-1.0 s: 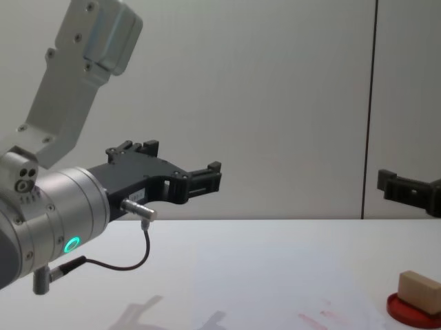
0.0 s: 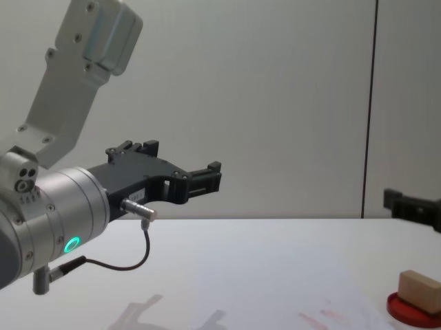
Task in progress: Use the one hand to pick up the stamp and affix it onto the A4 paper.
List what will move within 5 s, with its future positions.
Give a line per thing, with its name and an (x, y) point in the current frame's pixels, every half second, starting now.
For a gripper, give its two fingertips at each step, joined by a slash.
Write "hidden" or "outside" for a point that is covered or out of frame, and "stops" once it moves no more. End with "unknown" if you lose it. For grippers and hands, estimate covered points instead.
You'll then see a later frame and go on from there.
wooden block stamp: (421, 292) (421, 292) (421, 292) (421, 292) (416, 286) (381, 256) (341, 239) (307, 254) (290, 269) (287, 281) (286, 283)
right gripper: (390, 198)/(440, 177) (400, 245)/(440, 223) (407, 279)/(440, 258) (411, 287)/(439, 274) (410, 277)/(425, 270) (378, 247)/(392, 241) (338, 230)/(352, 223) (302, 246)/(316, 239) (284, 261)/(298, 253) (280, 273)/(294, 265) (279, 277)/(294, 268)

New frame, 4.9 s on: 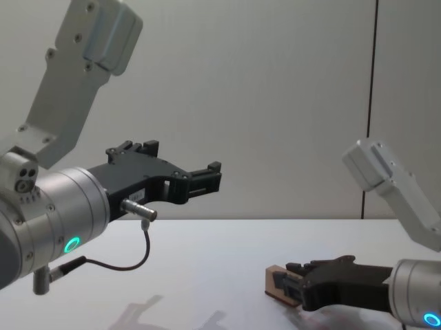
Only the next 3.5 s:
wooden block stamp: (285, 286) (289, 273) (322, 234) (365, 241) (397, 263) (418, 280) (425, 289) (425, 289)
right gripper: (278, 279)/(293, 270) (283, 266)/(297, 258) (317, 226)/(331, 219) (359, 234)/(373, 226) (391, 256)/(405, 247) (409, 274)/(426, 263) (406, 277)/(437, 261) (398, 258)/(440, 237)

